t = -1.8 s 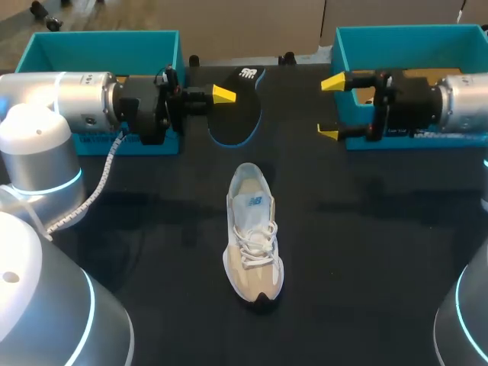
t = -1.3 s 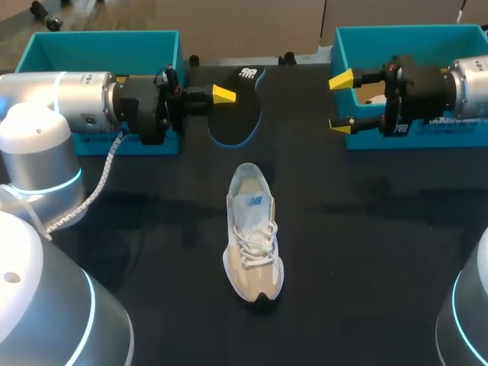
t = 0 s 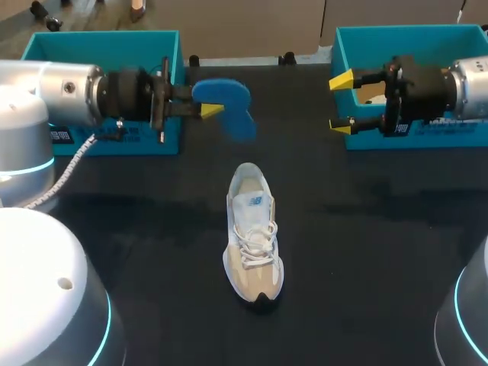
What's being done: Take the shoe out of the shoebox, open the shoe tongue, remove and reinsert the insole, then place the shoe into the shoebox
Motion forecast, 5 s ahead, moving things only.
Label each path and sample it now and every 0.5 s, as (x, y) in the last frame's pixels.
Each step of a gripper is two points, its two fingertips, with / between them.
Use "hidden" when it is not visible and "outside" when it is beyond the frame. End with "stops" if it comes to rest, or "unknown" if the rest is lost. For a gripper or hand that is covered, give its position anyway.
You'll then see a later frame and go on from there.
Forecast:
black and blue insole: (229, 105) (229, 100) (230, 96) (233, 102) (236, 108) (242, 117) (248, 126) (253, 128) (254, 132) stops
robot's left gripper: (224, 101)/(223, 105) (221, 96)/(221, 98) (233, 95)/(233, 97) (234, 96)/(233, 96) (234, 95)/(233, 94) (239, 103)/(239, 101) (245, 109)/(245, 107) (252, 111)/(252, 109) stops
robot's right gripper: (330, 89)/(330, 123) (330, 89)/(330, 123) (330, 89)/(330, 123) (330, 89)/(330, 123) (330, 88)/(330, 123) (320, 95)/(326, 128) (311, 93)/(326, 126) (293, 88)/(319, 119) (275, 84)/(310, 109) (256, 86)/(300, 103) (246, 89)/(294, 97)

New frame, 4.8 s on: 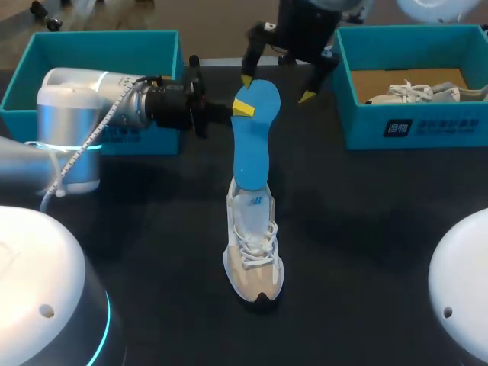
robot's right gripper: (249, 87)/(296, 99) (243, 94)/(293, 98) (234, 99)/(283, 101) (232, 99)/(281, 101) (232, 99)/(281, 102) (238, 97)/(287, 102) (252, 96)/(300, 104) (272, 97)/(318, 109) (293, 97)/(334, 115) (310, 100)/(341, 123) (317, 106)/(334, 134)

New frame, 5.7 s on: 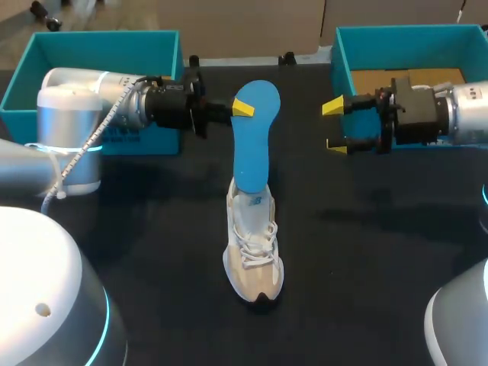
black and blue insole: (254, 133) (253, 127) (253, 121) (250, 105) (246, 90) (243, 88) (244, 95) (244, 102) (246, 109) (250, 116) (255, 122)
robot's left gripper: (253, 115)/(253, 112) (253, 115)/(253, 112) (253, 110)/(252, 108) (247, 94)/(247, 94) (242, 87)/(241, 88) (240, 91)/(240, 94) (241, 94)/(240, 97) (240, 96)/(240, 99) (242, 103)/(242, 106) (243, 113)/(243, 115) (251, 120)/(251, 122)
robot's right gripper: (323, 113)/(327, 143) (322, 114)/(325, 144) (322, 114)/(325, 144) (322, 114)/(325, 144) (322, 114)/(325, 143) (322, 113)/(325, 143) (322, 113)/(325, 143) (322, 114)/(325, 143) (322, 113)/(325, 143) (320, 113)/(323, 143) (296, 113)/(300, 143)

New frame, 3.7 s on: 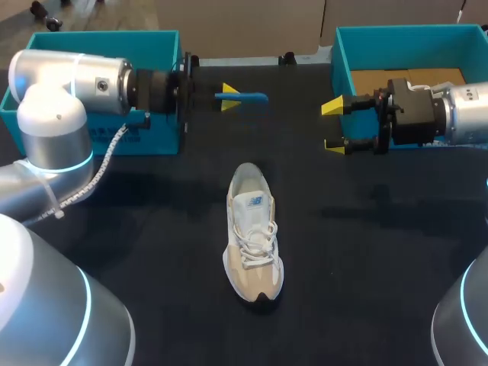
black and blue insole: (244, 104) (247, 112) (251, 119) (259, 122) (272, 119) (278, 116) (279, 115) (280, 113) (276, 105) (271, 96) (268, 89)
robot's left gripper: (242, 97)/(242, 100) (242, 108)/(241, 111) (246, 117)/(246, 119) (255, 120)/(255, 122) (271, 116)/(271, 118) (276, 117)/(276, 118) (276, 116)/(276, 121) (256, 103)/(253, 132) (231, 105)/(227, 143) (215, 108)/(210, 150) (214, 122)/(206, 162)
robot's right gripper: (322, 113)/(325, 143) (322, 113)/(325, 143) (311, 114)/(315, 144) (289, 114)/(293, 141) (279, 122)/(280, 136) (278, 125)/(278, 132) (279, 128)/(279, 129) (282, 126)/(282, 127) (280, 124)/(280, 125) (271, 116)/(271, 117) (270, 113)/(269, 113)

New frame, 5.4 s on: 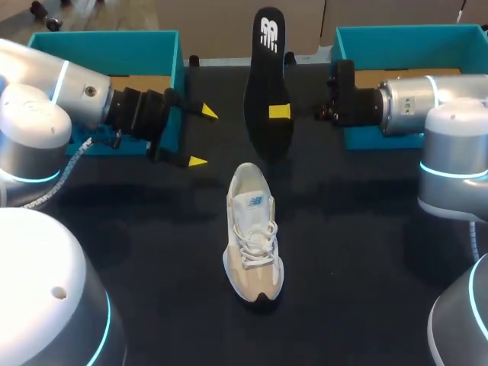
black and blue insole: (268, 89) (268, 89) (265, 91) (262, 93) (262, 105) (262, 120) (262, 128) (262, 131) (260, 129) (258, 127) (253, 127)
robot's left gripper: (215, 121)/(206, 160) (215, 123)/(206, 162) (212, 143)/(204, 180) (211, 156)/(205, 192) (212, 169)/(209, 205) (214, 178)/(212, 213) (217, 176)/(216, 210) (223, 173)/(221, 208) (224, 173)/(221, 208) (225, 171)/(222, 206) (221, 171)/(218, 206)
robot's right gripper: (269, 113)/(269, 113) (269, 113)/(269, 113) (266, 118)/(266, 117) (263, 119)/(263, 119) (265, 133)/(265, 133) (263, 146)/(263, 145) (263, 154)/(263, 154) (263, 157)/(263, 157) (263, 158)/(262, 157) (259, 153)/(258, 152) (255, 153)/(254, 153)

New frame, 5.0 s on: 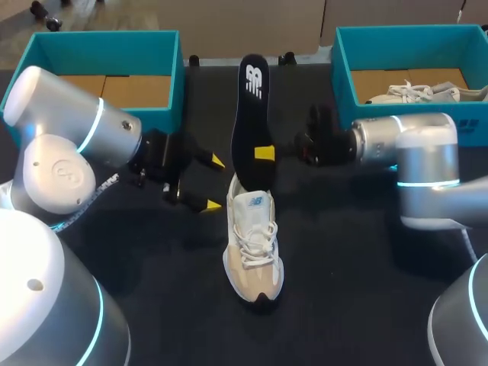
black and blue insole: (253, 127) (250, 131) (247, 134) (244, 137) (246, 150) (246, 162) (246, 170) stops
robot's right gripper: (255, 153)/(254, 153) (252, 161)/(252, 161) (248, 160)/(248, 159) (246, 162)/(246, 162) (248, 174)/(248, 174) (247, 187)/(247, 187) (249, 196)/(249, 195) (250, 197)/(250, 196) (248, 194)/(249, 191) (246, 187)/(247, 183) (246, 181)/(246, 177)

